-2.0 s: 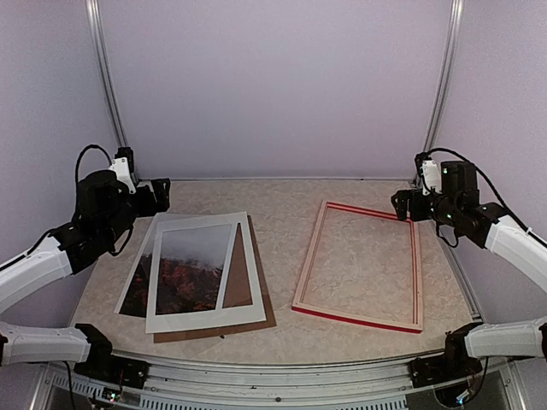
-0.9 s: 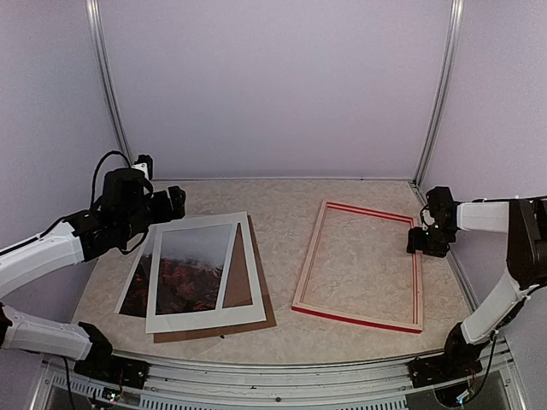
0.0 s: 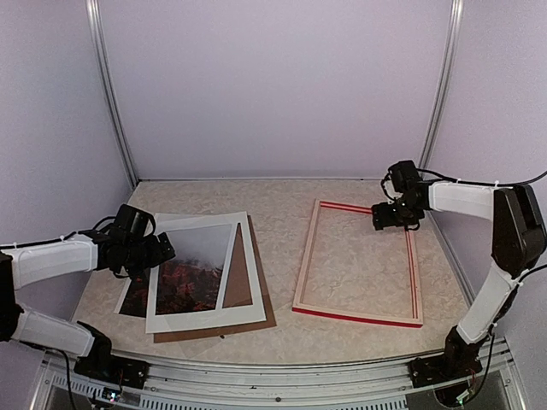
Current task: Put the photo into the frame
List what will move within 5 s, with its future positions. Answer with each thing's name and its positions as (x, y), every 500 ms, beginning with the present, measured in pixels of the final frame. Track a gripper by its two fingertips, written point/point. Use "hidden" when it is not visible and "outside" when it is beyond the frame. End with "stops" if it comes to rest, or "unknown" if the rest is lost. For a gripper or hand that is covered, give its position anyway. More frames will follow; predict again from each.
clear plastic sheet: (203, 273) (203, 273) (203, 273) (203, 273) (203, 273) (203, 271) (203, 270) (203, 269) (203, 269) (203, 268) (212, 261)
robot's left gripper: (145, 264)/(172, 249) (137, 279)/(163, 261) (140, 283)/(162, 267) (148, 278)/(166, 263) (149, 274)/(166, 259) (149, 266)/(165, 250) (147, 265)/(165, 248) (146, 263)/(166, 245) (147, 264)/(166, 247) (149, 262)/(168, 246) (144, 259)/(166, 242)
robot's right gripper: (375, 223)/(400, 220) (275, 246)/(295, 238) (252, 265)/(271, 260) (251, 270)/(267, 268) (253, 270)/(266, 271) (257, 272)/(266, 274) (256, 270)/(263, 273) (253, 266)/(258, 269) (252, 266)/(257, 269) (243, 262)/(248, 265) (250, 254)/(250, 254)

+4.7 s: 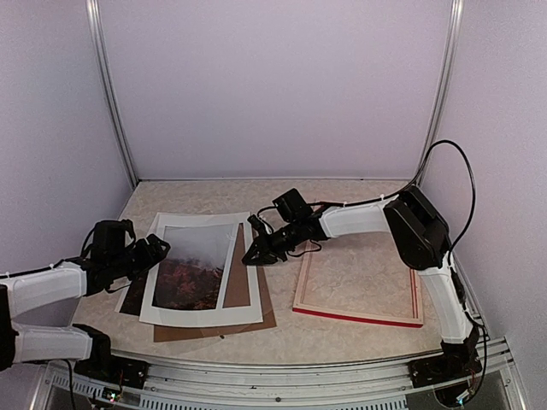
red wooden picture frame: (361, 261) (361, 261) (361, 261) (361, 261) (361, 261) (361, 261) (361, 261) (361, 261) (357, 263) (347, 264) (331, 266)
clear plastic sheet: (203, 267) (217, 258) (232, 249) (252, 251) (269, 252) (318, 235) (359, 229) (373, 232) (371, 232) (366, 231) (356, 228)
robot's left gripper: (149, 261)/(168, 245) (145, 257)/(167, 240) (170, 256)/(191, 242) (184, 258)/(204, 244) (196, 263)/(217, 251) (214, 248)/(237, 241) (269, 256)/(296, 258) (293, 273)/(312, 278) (297, 272)/(305, 274) (286, 278)/(291, 278) (267, 286)/(272, 286)
robot's right gripper: (244, 263)/(245, 263) (256, 234)/(256, 234) (268, 218)/(268, 218) (291, 238)/(291, 238) (311, 254)/(311, 254) (346, 217)/(346, 217) (403, 217)/(403, 217) (420, 222)/(420, 222) (416, 221)/(416, 221) (408, 218)/(408, 218) (393, 214)/(393, 214)

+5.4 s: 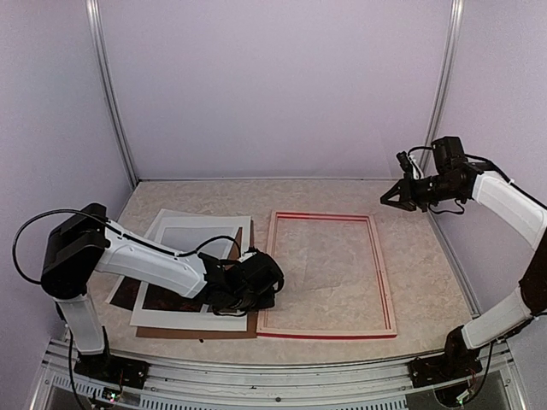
clear plastic sheet: (346, 225) (330, 218) (315, 219) (314, 242) (319, 260) (322, 266) (323, 269) (322, 267) stops
robot's left gripper: (260, 295)/(269, 294) (248, 264)/(275, 262) (201, 233)/(228, 225) (199, 236)/(226, 230) (206, 243)/(237, 241) (208, 243)/(244, 243) (211, 243)/(247, 243) (213, 244)/(250, 245) (220, 247)/(257, 249) stops
robot's right gripper: (381, 200)/(381, 200) (362, 196)/(362, 196) (348, 181)/(348, 181) (348, 237)/(348, 237) (358, 253)/(358, 253) (364, 262)/(364, 262) (363, 265)/(363, 265) (362, 264)/(362, 264) (360, 254)/(360, 254) stops

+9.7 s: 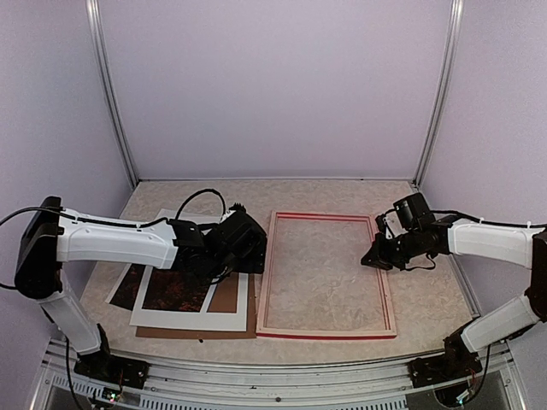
robot's left gripper: (223, 250)/(260, 254) (226, 252)/(264, 257) (238, 261)/(275, 268) (272, 274)/(306, 283) (298, 283)/(328, 294) (297, 290)/(326, 302) (293, 292)/(323, 303) (293, 292)/(323, 302) (292, 291)/(322, 301) (288, 289)/(318, 300) (282, 276)/(314, 285)
robot's right gripper: (362, 262)/(362, 262) (359, 261)/(364, 263) (356, 264)/(369, 269) (355, 264)/(375, 271) (355, 265)/(377, 271) (355, 266)/(376, 272) (358, 269)/(381, 274) (363, 265)/(385, 268) (355, 269)/(376, 271) (355, 273)/(375, 275) (352, 274)/(374, 275)

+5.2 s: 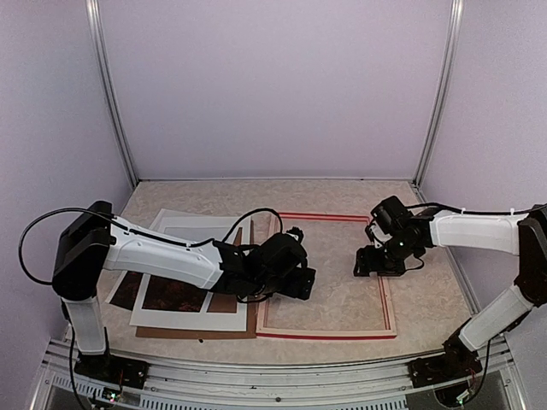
robot's left gripper: (280, 271)/(313, 280) (272, 262)/(305, 271) (269, 263)/(302, 271) (260, 260)/(294, 268) (256, 258)/(290, 267) (254, 256)/(289, 265) (253, 255)/(288, 265) stops
robot's right gripper: (354, 274)/(377, 274) (358, 300)/(381, 299) (354, 306)/(378, 305) (351, 253)/(376, 254) (346, 215)/(368, 217) (343, 221)/(365, 222) (347, 222)/(368, 222) (346, 220)/(367, 221) (346, 207)/(367, 209) (347, 219)/(369, 219) (346, 224)/(368, 222)

